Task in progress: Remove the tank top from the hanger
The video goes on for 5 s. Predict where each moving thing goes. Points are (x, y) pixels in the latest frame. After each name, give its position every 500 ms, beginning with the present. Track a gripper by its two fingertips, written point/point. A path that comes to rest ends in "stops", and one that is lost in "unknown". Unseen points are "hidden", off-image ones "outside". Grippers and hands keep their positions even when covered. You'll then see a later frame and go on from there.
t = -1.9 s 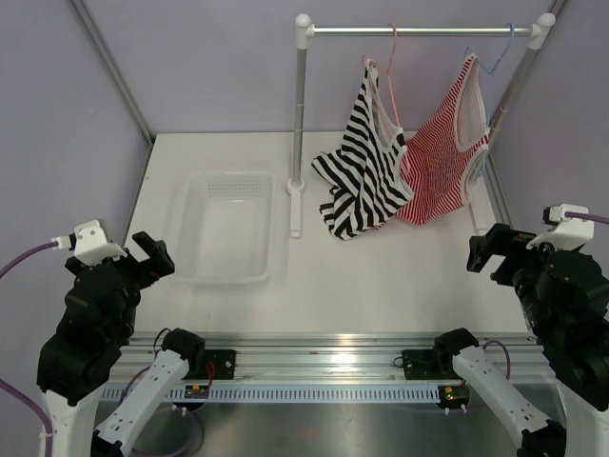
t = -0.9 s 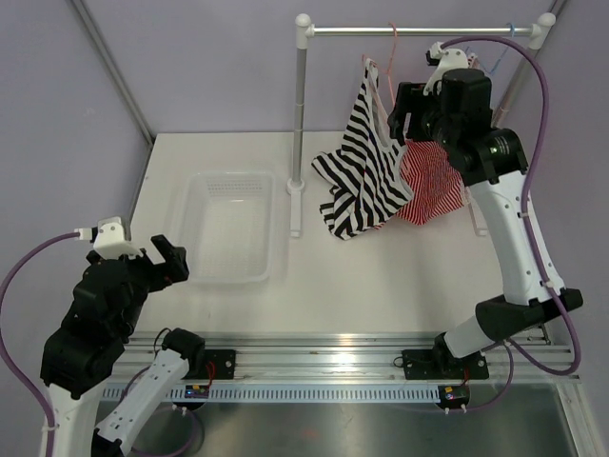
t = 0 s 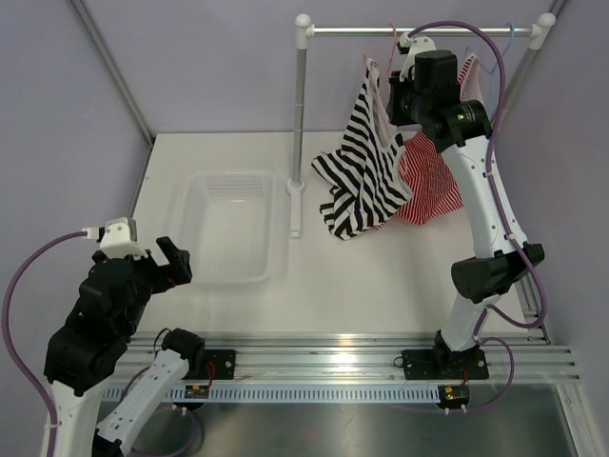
black and white striped tank top: (365, 170) (364, 169) (367, 154) (389, 203) (397, 246) (398, 258) (397, 262) (385, 246) (383, 263) (365, 277) (356, 286)
pink wire hanger: (385, 99) (384, 95) (402, 78) (423, 154) (428, 207) (428, 222) (425, 226) (416, 237) (423, 209) (412, 134) (408, 135)
robot's left gripper: (147, 260)/(187, 251) (151, 258)/(190, 250) (158, 257)/(197, 251) (211, 218)/(245, 216) (315, 182)/(352, 196) (356, 175)/(380, 188) (370, 177)/(370, 177) (331, 156)/(331, 156) (330, 179)/(330, 179) (327, 228)/(327, 228) (290, 226)/(322, 233)
robot's right gripper: (390, 110)/(394, 109) (392, 105)/(392, 105) (406, 97)/(406, 97) (431, 167)/(431, 167) (444, 225)/(444, 225) (442, 235)/(442, 235) (435, 240)/(435, 240) (432, 258)/(432, 258) (437, 245)/(437, 245) (407, 160)/(407, 160) (422, 180)/(422, 180)

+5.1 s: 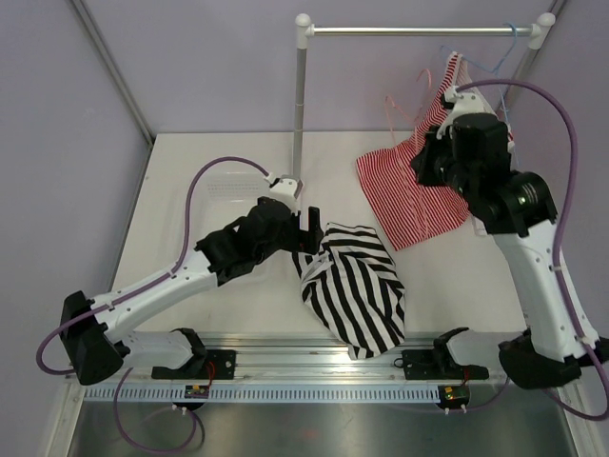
black and white striped tank top: (355, 288) (355, 288) (355, 288) (355, 288) (355, 287) (357, 285) (338, 249) (242, 210) (237, 229) (237, 238) (237, 239)
pink wire hanger: (408, 143) (429, 85) (418, 93) stops
robot's left gripper: (289, 226)/(322, 233) (271, 228)/(304, 238) (265, 231)/(298, 243) (318, 255)/(348, 275) (350, 279)/(376, 301) (367, 292)/(368, 292) (337, 222)/(337, 222) (237, 183)/(238, 183) (227, 198)/(227, 198) (197, 202)/(233, 197) (116, 214)/(161, 200)
robot's right gripper: (417, 162)/(417, 162) (433, 97)/(433, 97) (419, 110)/(419, 110) (424, 123)/(465, 126) (456, 181)/(501, 182) (444, 200)/(486, 196) (448, 200)/(490, 196) (446, 198)/(488, 194) (442, 199)/(483, 194) (443, 200)/(484, 195) (452, 226)/(494, 227)

